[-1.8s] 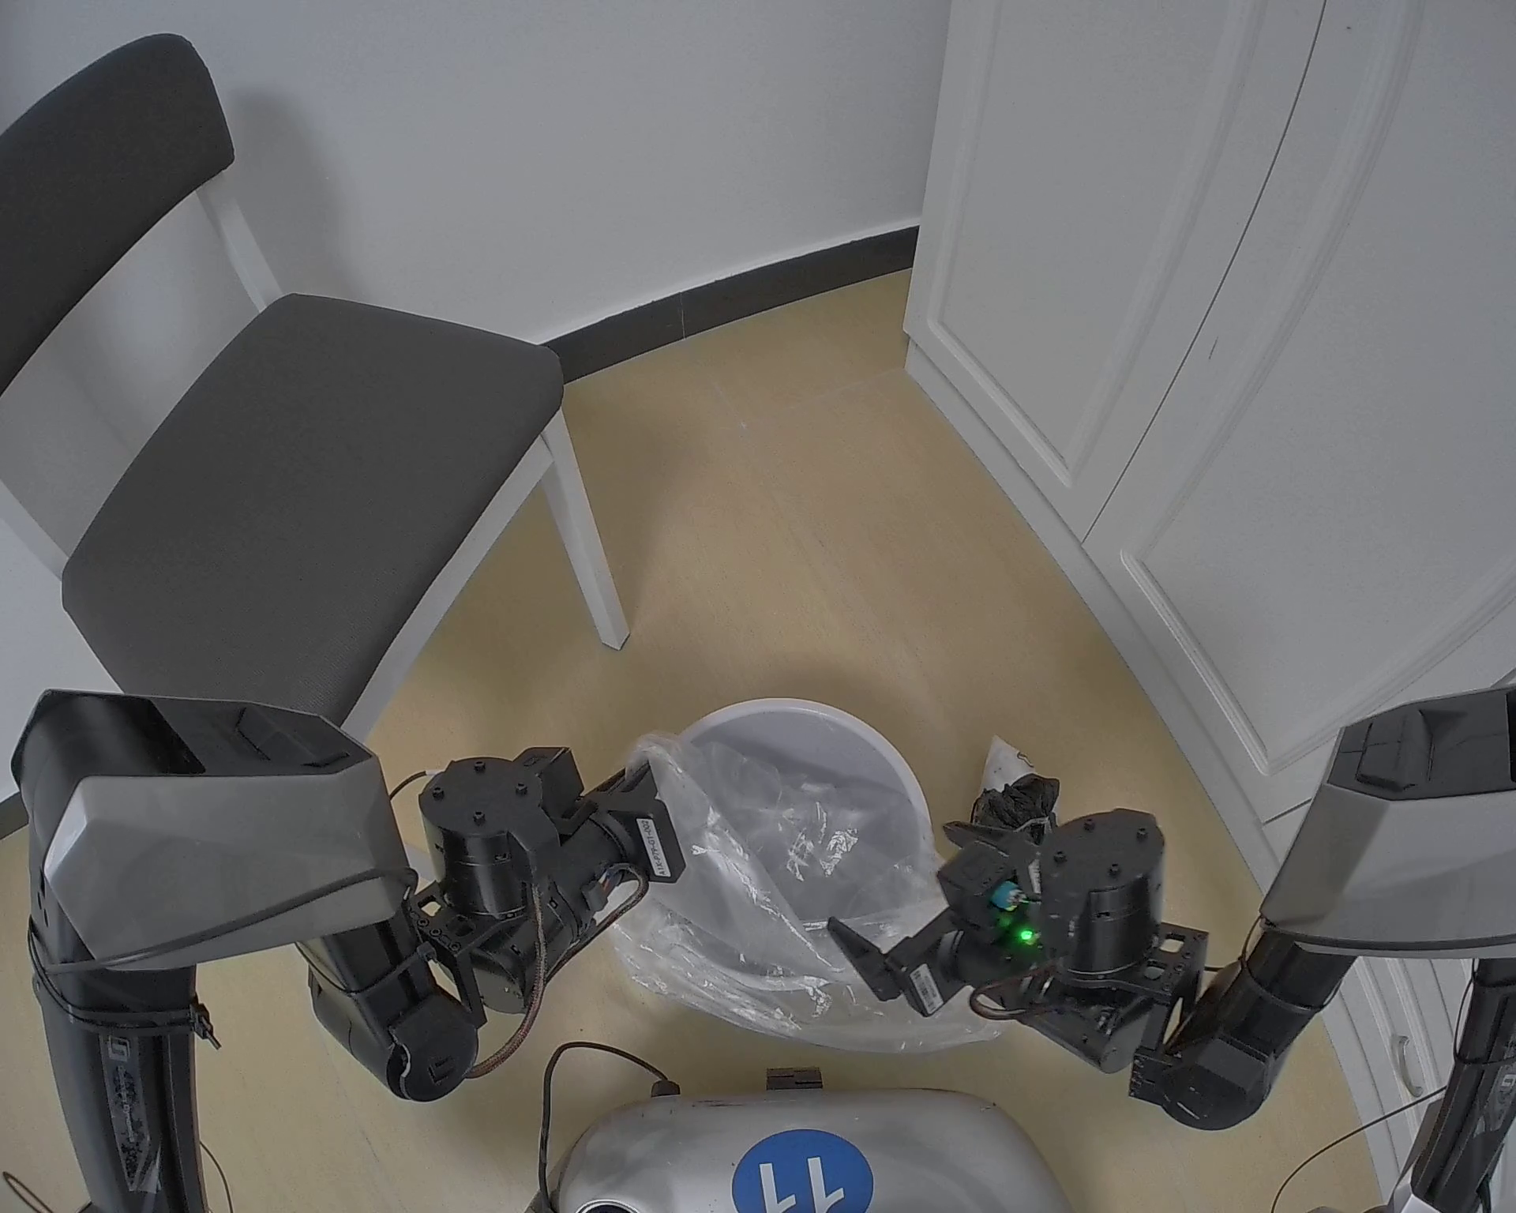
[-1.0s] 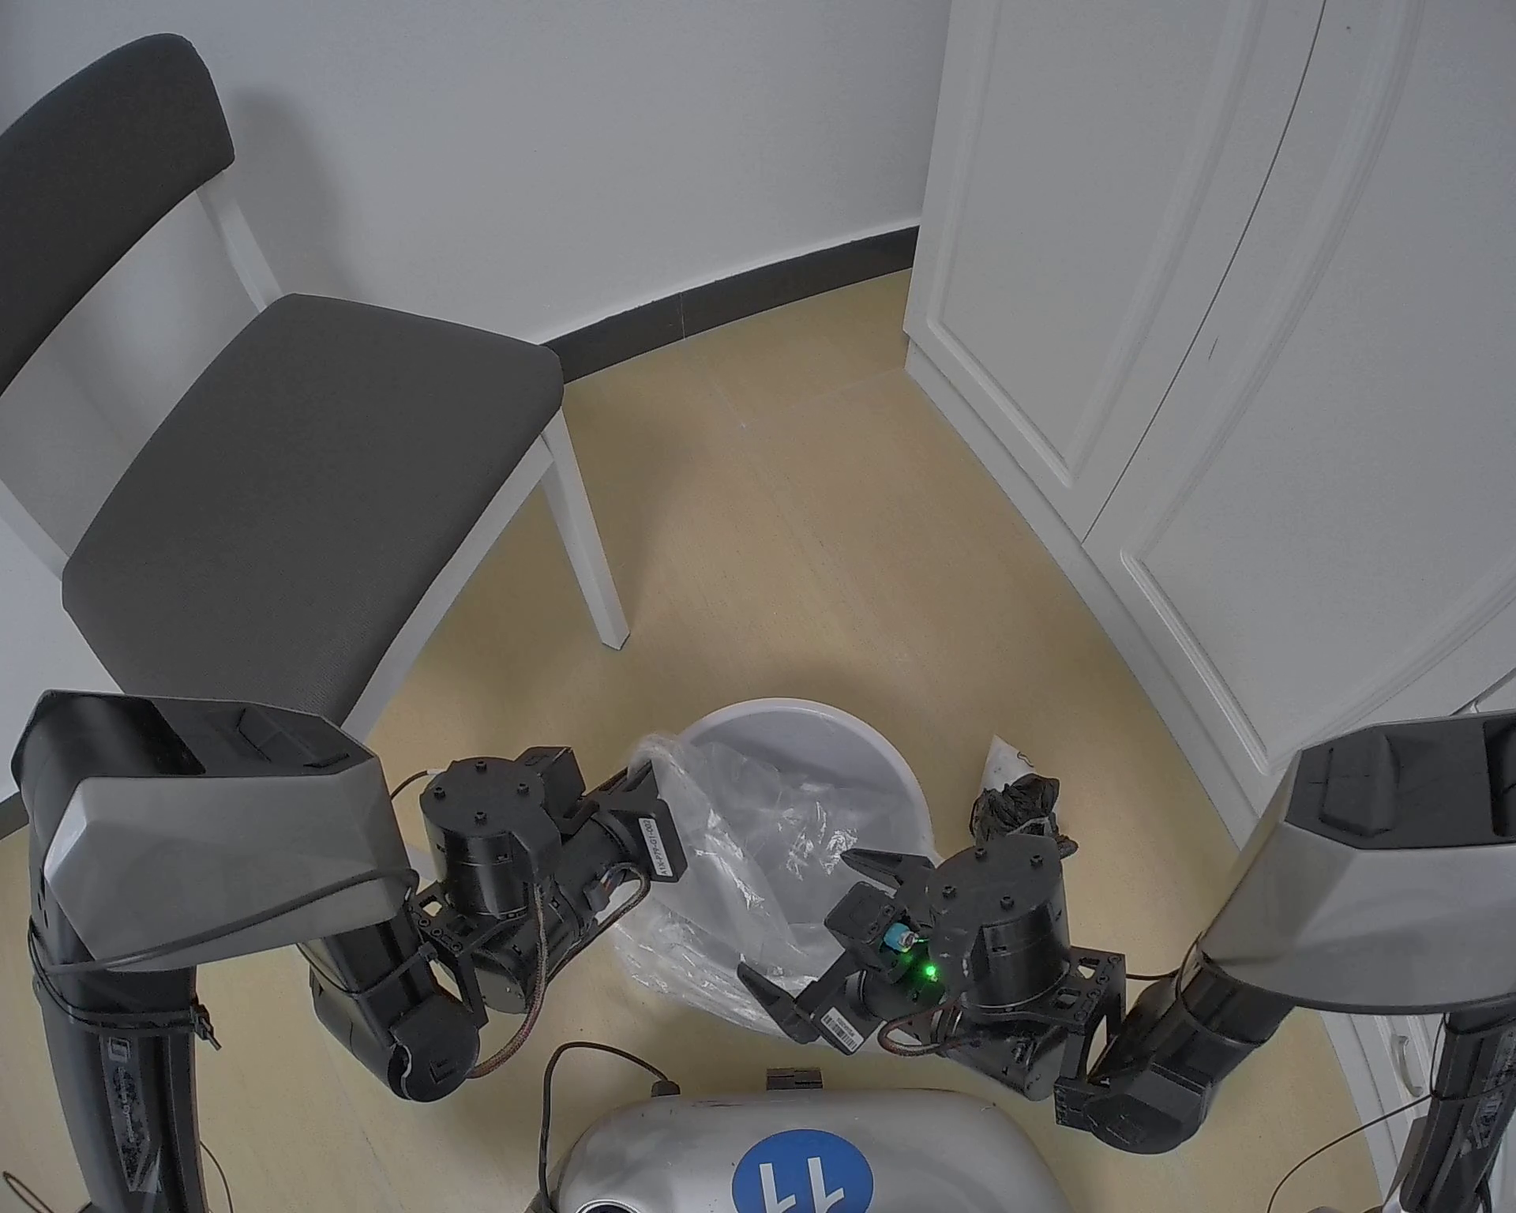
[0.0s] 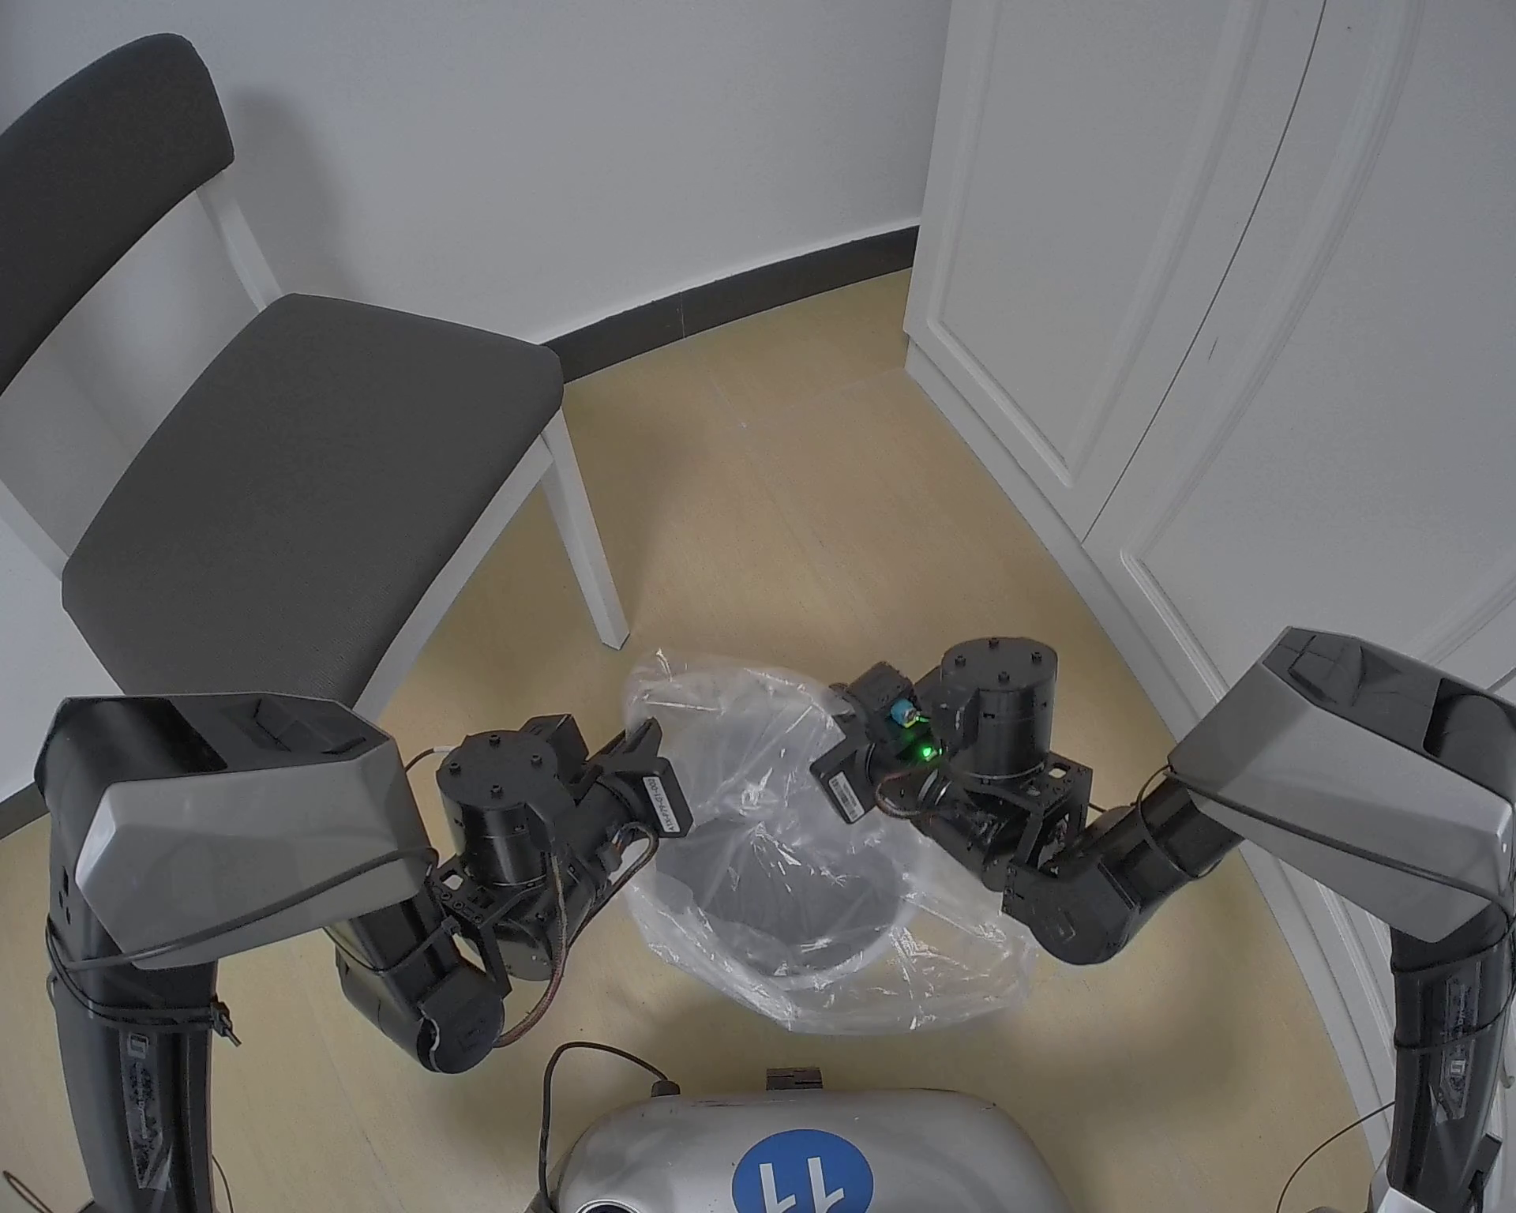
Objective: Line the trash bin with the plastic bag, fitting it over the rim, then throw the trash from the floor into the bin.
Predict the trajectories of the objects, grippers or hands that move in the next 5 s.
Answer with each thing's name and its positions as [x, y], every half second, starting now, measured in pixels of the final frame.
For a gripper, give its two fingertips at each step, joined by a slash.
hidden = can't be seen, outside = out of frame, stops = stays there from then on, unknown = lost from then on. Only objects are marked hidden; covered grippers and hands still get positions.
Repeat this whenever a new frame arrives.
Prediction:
clear plastic bag: [812, 853] [819, 822] [817, 819] [818, 818] [820, 820] [820, 822] [819, 825] [813, 832] stops
robot's left gripper: [647, 725]/[654, 724] [651, 715]/[657, 714] [646, 708]/[653, 707] [646, 713]/[653, 712] [646, 725]/[652, 724] [638, 743]/[645, 743] [637, 738]/[644, 738] [620, 780]/[626, 780] [597, 778]/[613, 778] [542, 798]/[664, 823] [540, 767]/[664, 821]
robot's right gripper: [830, 694]/[835, 690] [835, 622]/[841, 619] [782, 653]/[874, 613] [816, 714]/[928, 661] [911, 770]/[1039, 743] [943, 825]/[1062, 796] [1006, 783]/[1123, 754] [948, 774]/[1061, 742] [922, 761]/[1030, 741] [898, 763]/[1010, 737] [929, 771]/[1037, 743]

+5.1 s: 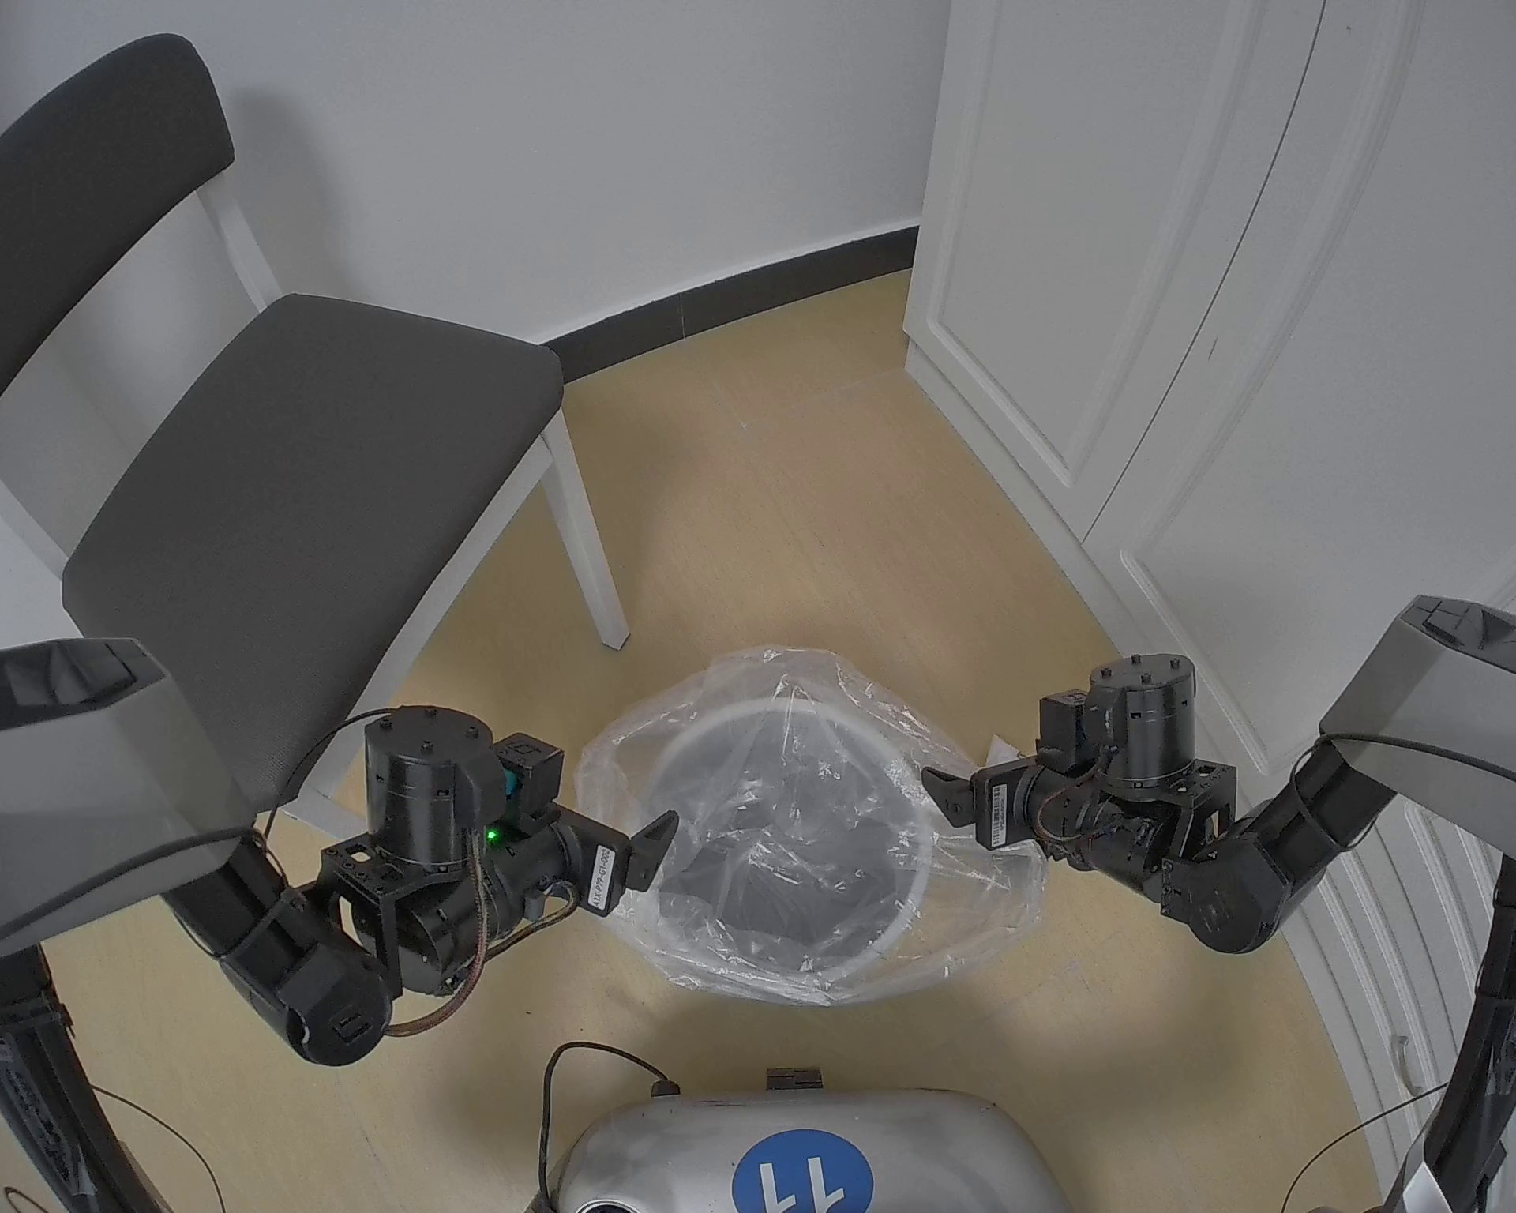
clear plastic bag: [801, 832] [801, 822] [798, 810] [796, 815] [791, 848] [790, 850] [790, 851] stops
robot's left gripper: [545, 762]/[669, 815] [501, 705]/[620, 734] [505, 693]/[620, 714] [505, 706]/[617, 726] [503, 751]/[608, 774] [489, 735]/[600, 760] [496, 711]/[615, 738] [556, 731]/[682, 770] [591, 797]/[712, 846] [588, 835]/[702, 892] [573, 868]/[682, 933]
robot's right gripper: [932, 771]/[1039, 744] [923, 732]/[1029, 717] [921, 718]/[1023, 711] [910, 699]/[1006, 711] [906, 738]/[999, 747] [914, 727]/[1014, 729] [838, 805]/[952, 778] [801, 963]/[912, 903] [767, 1042]/[874, 968] [775, 994]/[886, 923] [831, 925]/[942, 865]

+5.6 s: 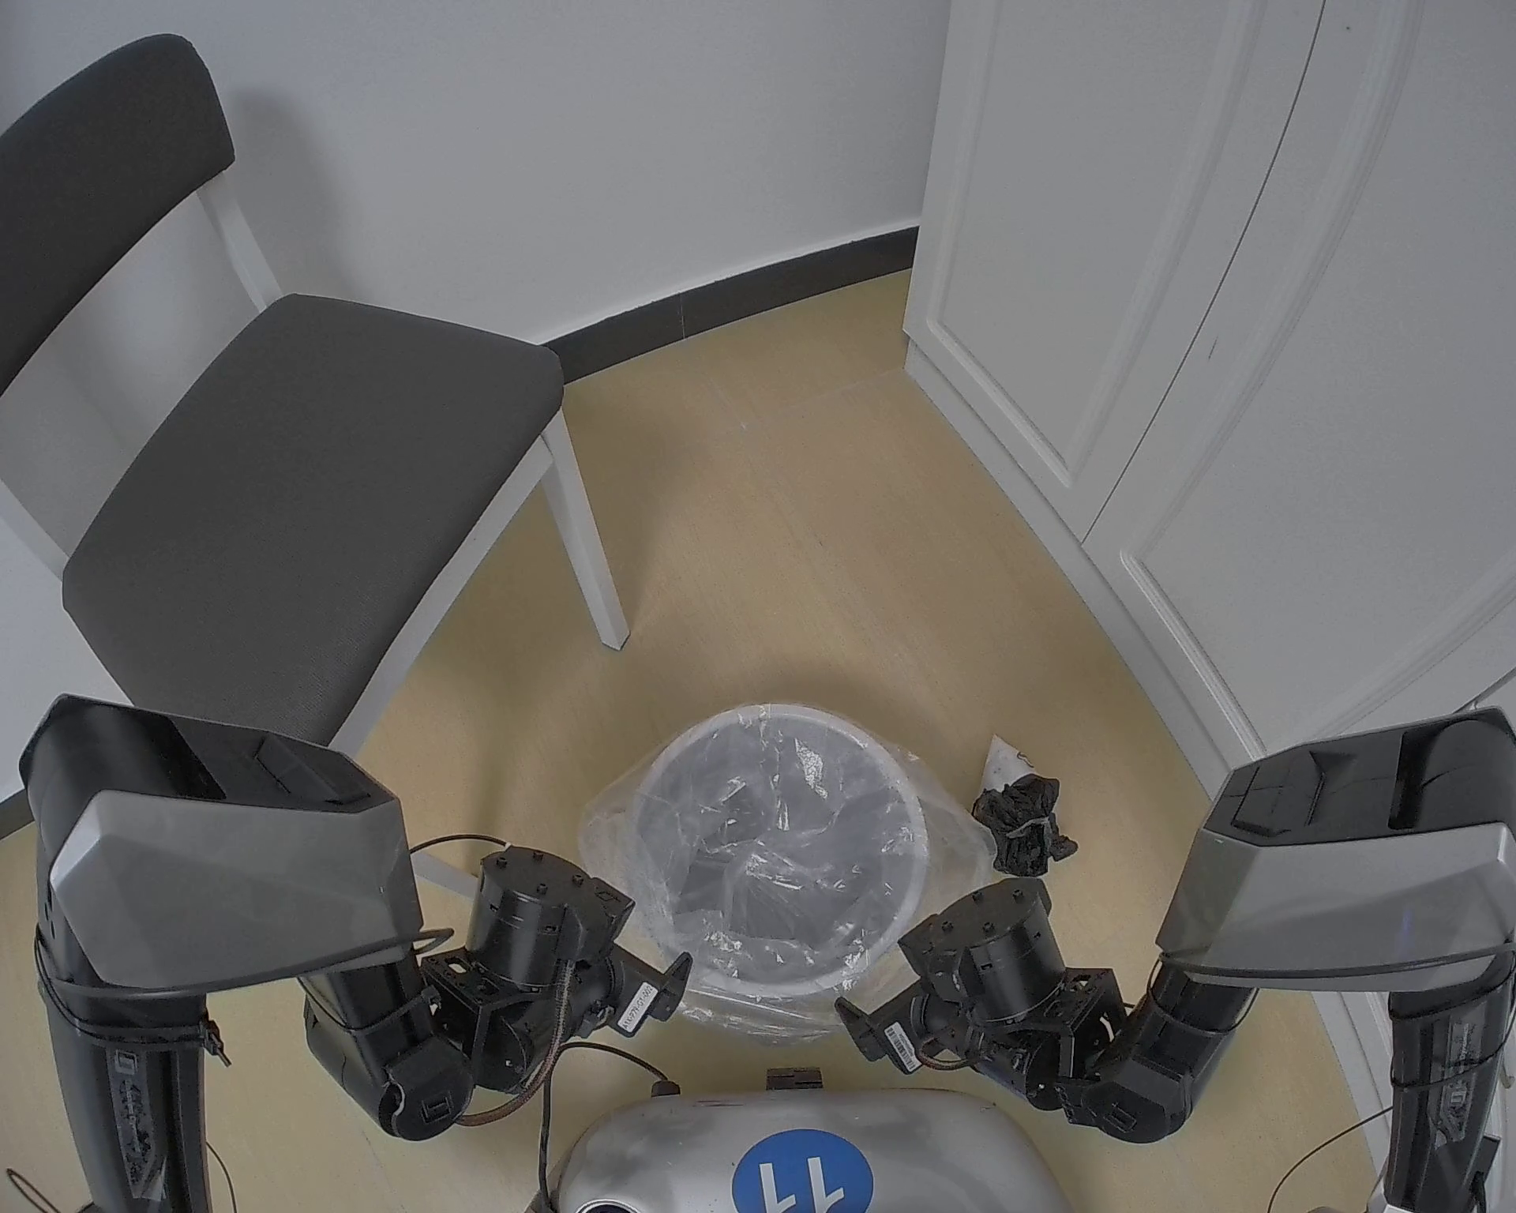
robot's left gripper: [575, 885]/[682, 955] [559, 883]/[661, 941] [545, 835]/[651, 885] [560, 789]/[672, 828] [510, 824]/[621, 876] [479, 838]/[582, 896] [519, 852]/[618, 898] [516, 850]/[619, 896] [490, 807]/[590, 861] [457, 769]/[562, 817] [468, 778]/[574, 823]
robot's right gripper: [847, 999]/[948, 924] [859, 993]/[956, 924] [874, 977]/[971, 914] [926, 961]/[1016, 895] [950, 963]/[1037, 886] [970, 956]/[1054, 877] [973, 935]/[1056, 866] [965, 932]/[1049, 870] [963, 935]/[1047, 874] [967, 890]/[1055, 837] [939, 861]/[1030, 825]

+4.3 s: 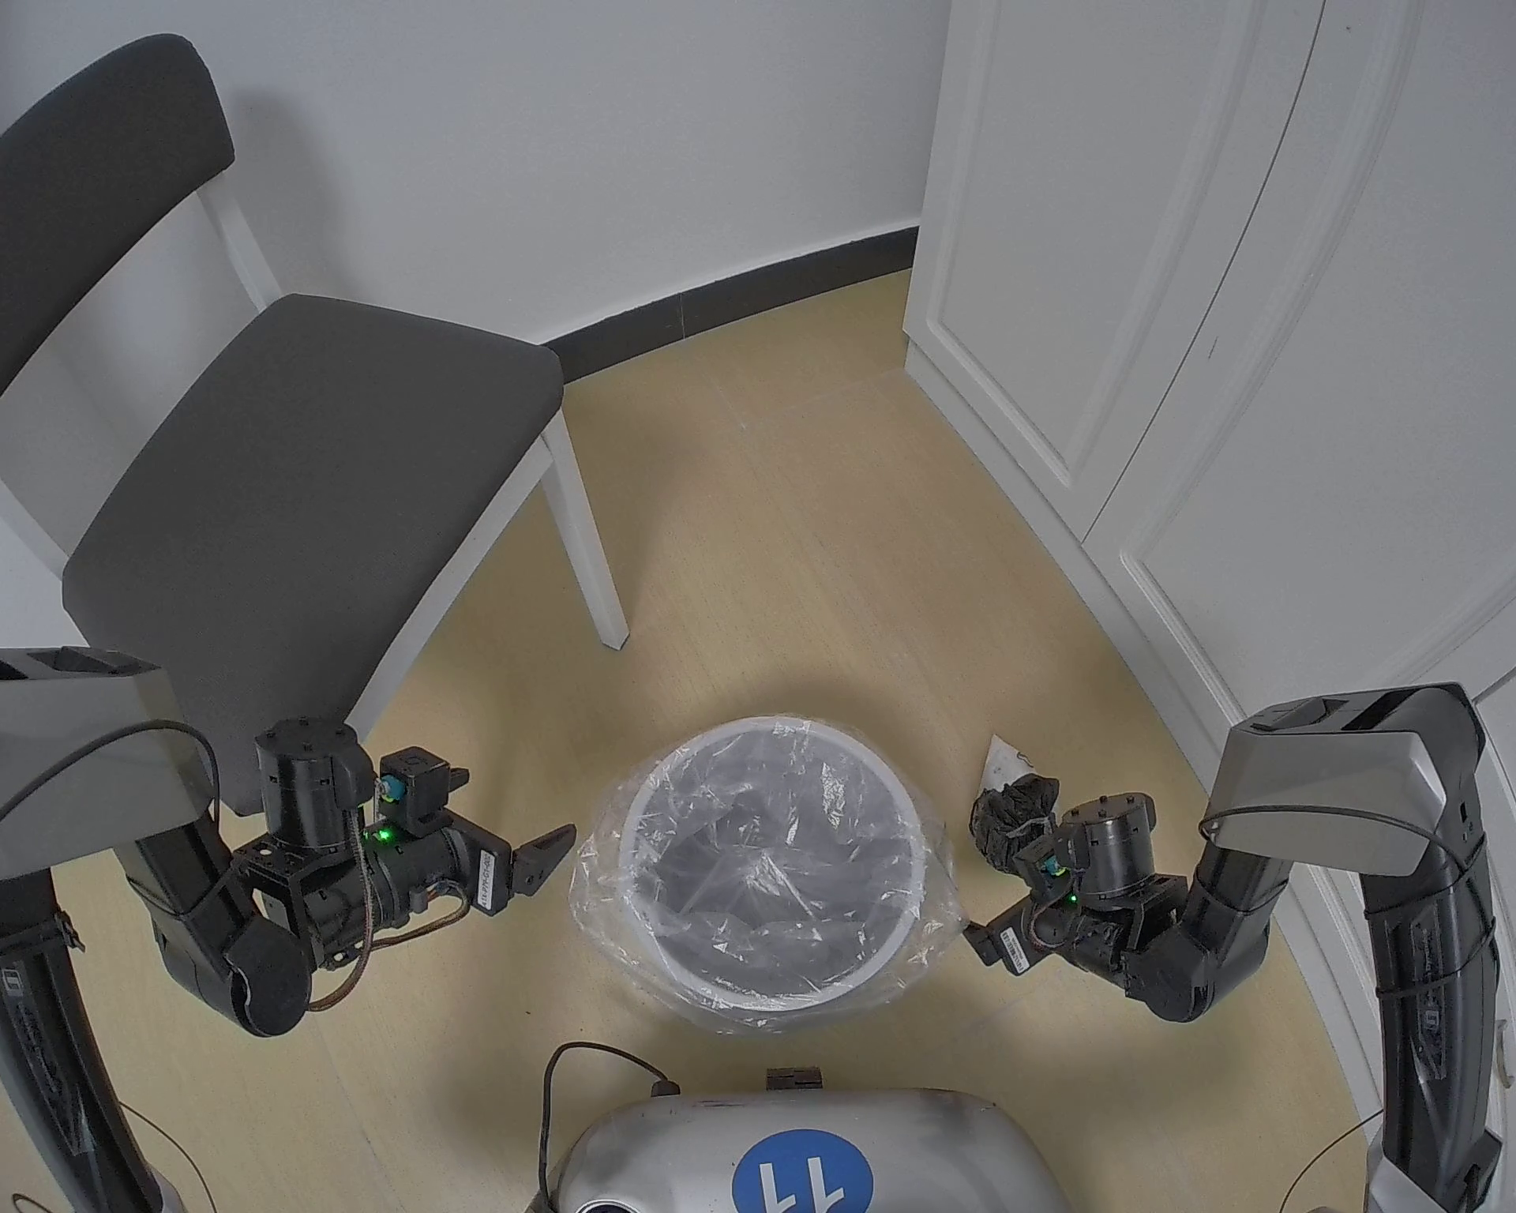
clear plastic bag: [770, 872] [767, 867] [767, 867] [767, 868] [772, 872] [776, 876] [771, 875] [770, 874] [783, 880] [794, 862] [792, 835]
white round trash bin: [775, 862] [775, 862] [775, 862] [775, 862] [775, 862] [775, 862] [775, 862] [775, 862] [782, 868] [792, 851] [792, 824]
robot's left gripper: [466, 776]/[568, 828] [472, 779]/[576, 828] [478, 775]/[583, 819] [469, 778]/[572, 815] [514, 828]/[613, 865] [520, 851]/[617, 887] [503, 844]/[600, 880] [481, 810]/[583, 850] [551, 866]/[649, 909] [563, 851]/[659, 891] [564, 807]/[662, 836]
robot's right gripper: [969, 921]/[1054, 861] [947, 868]/[1038, 824] [937, 870]/[1028, 835] [951, 861]/[1044, 818] [957, 847]/[1051, 804] [966, 821]/[1060, 783] [915, 837]/[1008, 814] [910, 844]/[1003, 820] [916, 828]/[1010, 805] [922, 818]/[1016, 796] [918, 768]/[1012, 760]

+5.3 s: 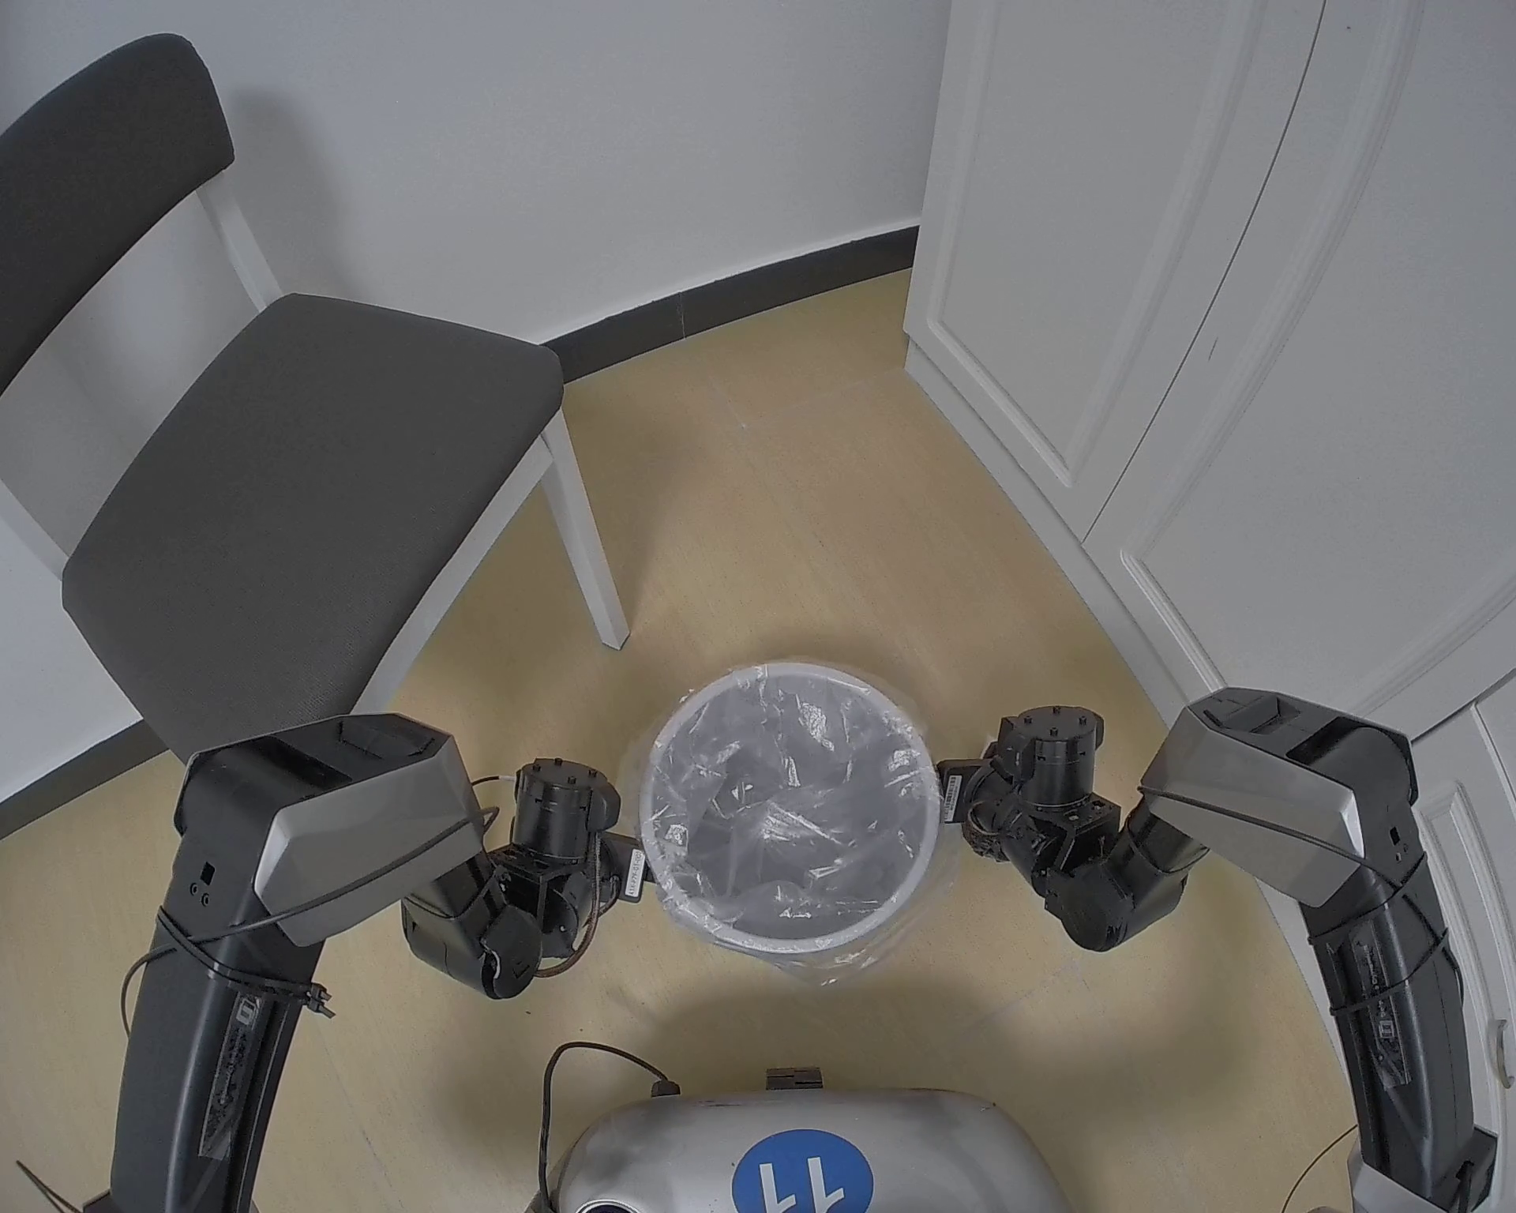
robot's left gripper: [552, 812]/[652, 836] [533, 831]/[637, 854] [495, 831]/[605, 851] [469, 784]/[586, 801] [463, 762]/[583, 778] [453, 747]/[576, 763] [438, 731]/[566, 752] [425, 711]/[561, 741] [404, 690]/[545, 723] [362, 659]/[505, 693] [230, 561]/[384, 594]
robot's right gripper: [915, 751]/[1008, 750] [954, 786]/[1048, 768] [979, 836]/[1071, 807] [944, 814]/[1035, 797] [918, 830]/[1008, 813] [937, 834]/[1029, 806] [978, 850]/[1071, 801] [1052, 840]/[1148, 776] [1026, 838]/[1120, 807] [1028, 821]/[1121, 801] [1032, 815]/[1126, 795]

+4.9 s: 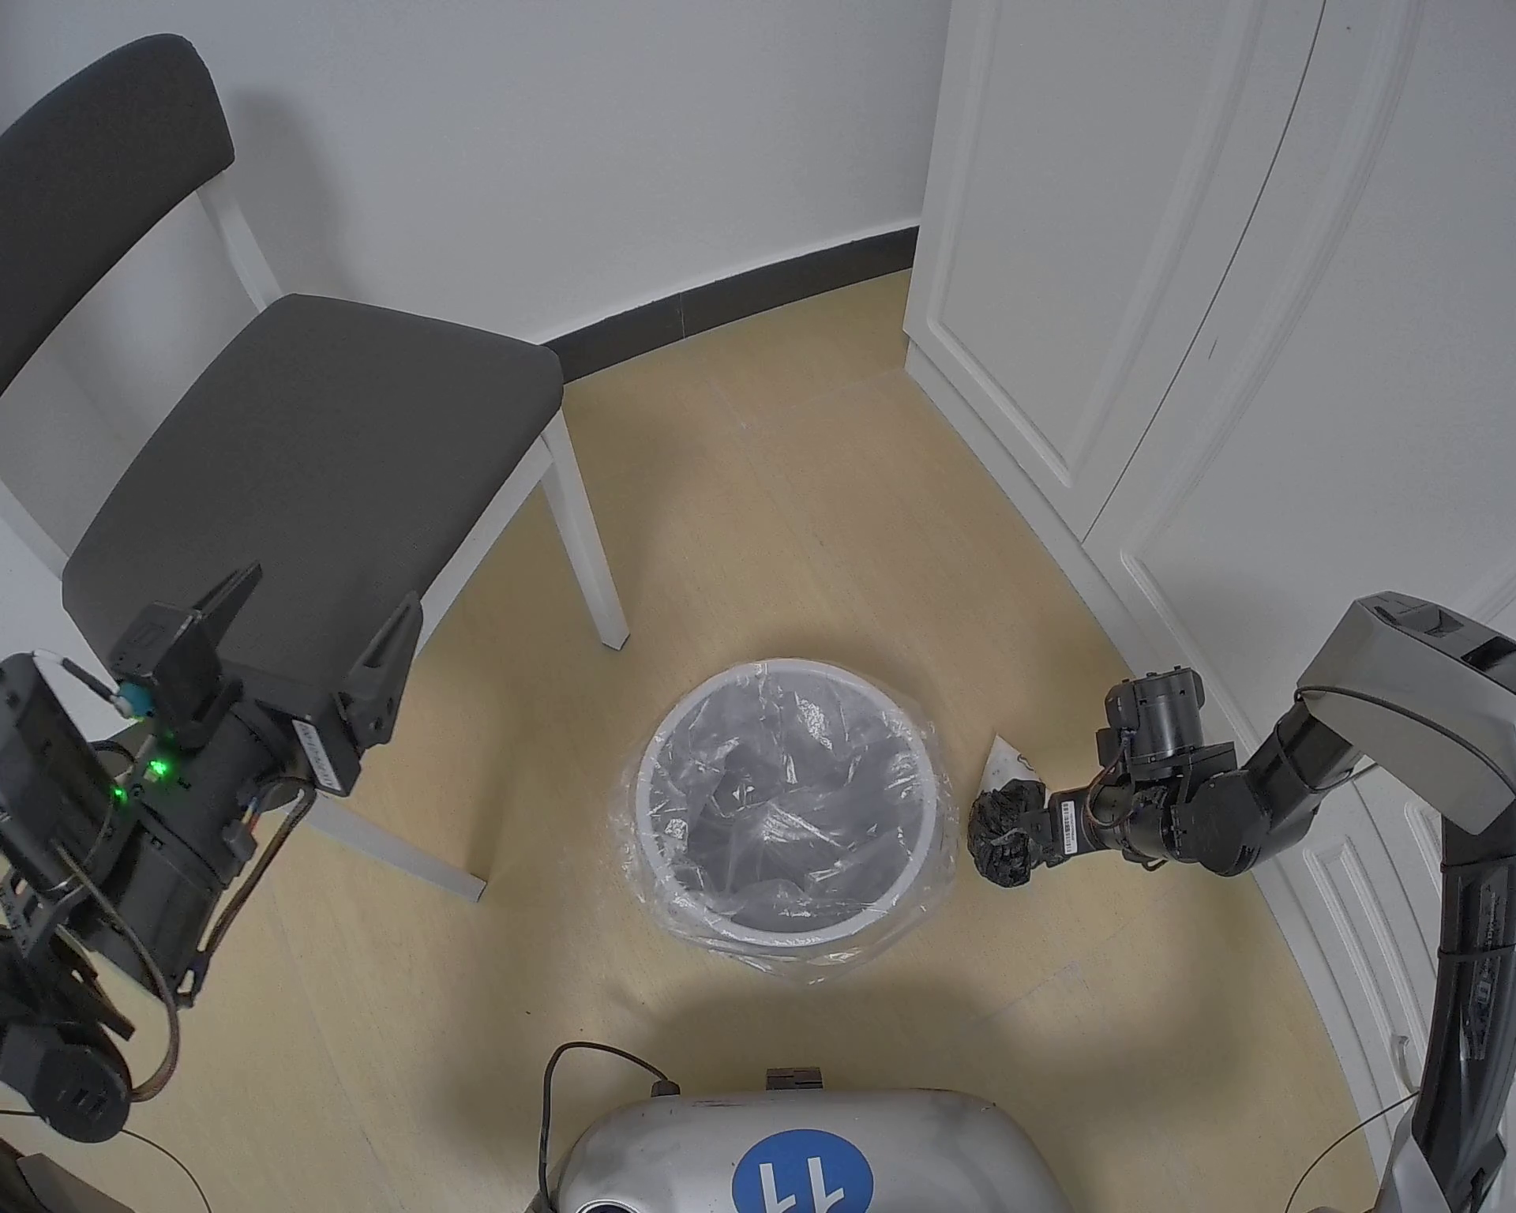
crumpled black and white trash: [1011, 817] [1011, 817] [1011, 817] [1010, 819] [1007, 822] [1003, 822] [996, 826] [1044, 834] [1102, 723] [1030, 597] [947, 500]
robot's left gripper: [256, 570]/[409, 600] [132, 546]/[277, 590] [103, 525]/[238, 572] [123, 544]/[261, 603] [124, 544]/[263, 604] [119, 542]/[257, 601] [124, 550]/[265, 615] [126, 554]/[266, 620] [124, 553]/[265, 619] [122, 552]/[263, 620] [130, 559]/[274, 635]
robot's right gripper: [1031, 817]/[1124, 797] [1025, 820]/[1116, 802] [993, 808]/[1081, 801] [965, 820]/[1050, 824] [955, 826]/[1039, 832] [968, 829]/[1028, 833] [991, 838]/[996, 838] [1050, 863]/[1055, 861] [1126, 737]/[1131, 735] [1087, 580]/[1093, 579] [917, 494]/[922, 499]

